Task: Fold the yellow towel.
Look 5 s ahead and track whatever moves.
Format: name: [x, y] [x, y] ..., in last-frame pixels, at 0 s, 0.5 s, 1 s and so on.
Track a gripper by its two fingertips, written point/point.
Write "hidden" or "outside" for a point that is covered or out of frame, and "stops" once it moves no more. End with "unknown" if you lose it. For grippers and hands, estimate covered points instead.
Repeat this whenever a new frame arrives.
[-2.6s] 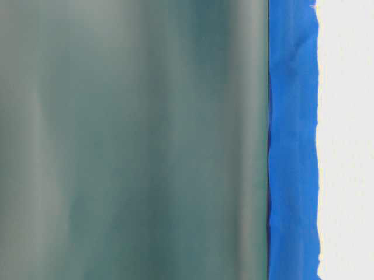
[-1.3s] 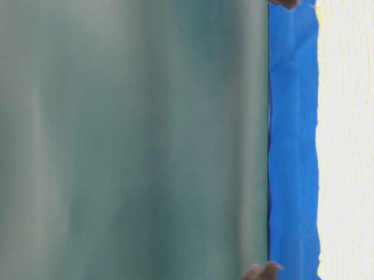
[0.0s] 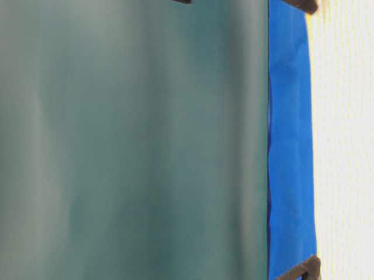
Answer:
yellow checked towel: [345, 139] [333, 138] [333, 140] [354, 141] [367, 143] [369, 143] [369, 143] [369, 143] [369, 143] [369, 143] [368, 135]
left gripper: [317, 258]/[319, 261] [289, 262]/[292, 266] [276, 261]/[280, 265] outside outside outside outside outside outside outside outside
right gripper: [313, 13]/[317, 9] [286, 13]/[290, 8] [284, 8]/[289, 3] outside outside outside outside outside outside outside outside

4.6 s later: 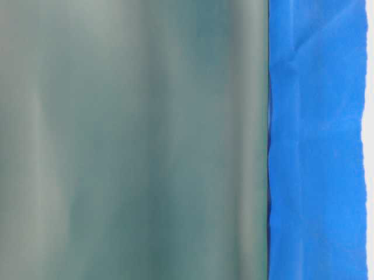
yellow checked towel: [369, 143] [368, 133] [328, 143] [302, 142] [298, 141] [294, 140] [302, 100] [305, 60] [309, 43] [323, 73] [331, 109]
left gripper: outside outside outside outside outside outside [235, 87]/[242, 94] [243, 16]/[251, 18] [265, 0]/[273, 0] [336, 54]/[339, 59] [373, 126]/[373, 133]
right gripper: outside outside outside outside outside outside [208, 88]/[212, 85] [210, 90]/[214, 87] [220, 83]/[223, 80] [238, 115]/[241, 112] [251, 148]/[255, 145]

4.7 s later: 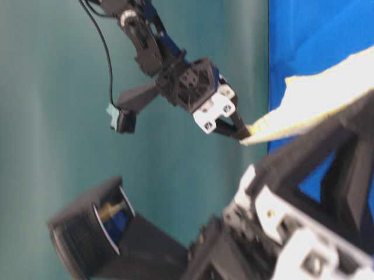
yellow checked towel: [330, 96] [331, 117] [335, 129] [337, 137] [337, 137] [337, 137] [337, 137] [337, 137] [337, 137] [335, 136] [330, 135]
left gripper: [373, 90]/[373, 98] [373, 149]/[373, 156] [352, 180]/[367, 194] [298, 205]/[319, 221] [212, 221]/[227, 232] [210, 221]/[226, 228] [242, 182]/[250, 186] [289, 164]/[295, 168] [298, 170]/[301, 173] [295, 166]/[299, 169] [275, 164]/[278, 167]
right gripper: [246, 139]/[250, 135] [254, 154]/[258, 151] [255, 152]/[261, 149] [243, 127]/[251, 123] [220, 66]/[228, 62] [221, 69]/[231, 63] [251, 98]/[258, 95] [290, 106]/[296, 102] [298, 108]/[302, 104] [297, 104]/[301, 100] [282, 105]/[286, 101]

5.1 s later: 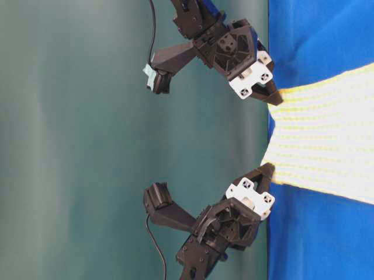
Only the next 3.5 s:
yellow checked towel: [328, 135] [332, 133] [344, 132] [355, 132] [359, 132] stops
left gripper: [270, 164]/[273, 167] [293, 168]/[297, 171] [330, 185]/[333, 191] [361, 209]/[362, 217] [373, 217]/[373, 228] [373, 213]/[373, 228] outside outside
right gripper: [278, 105]/[282, 101] [291, 90]/[296, 86] [327, 71]/[330, 66] [360, 56]/[361, 48] [373, 51]/[373, 41] [373, 52]/[373, 41] outside outside

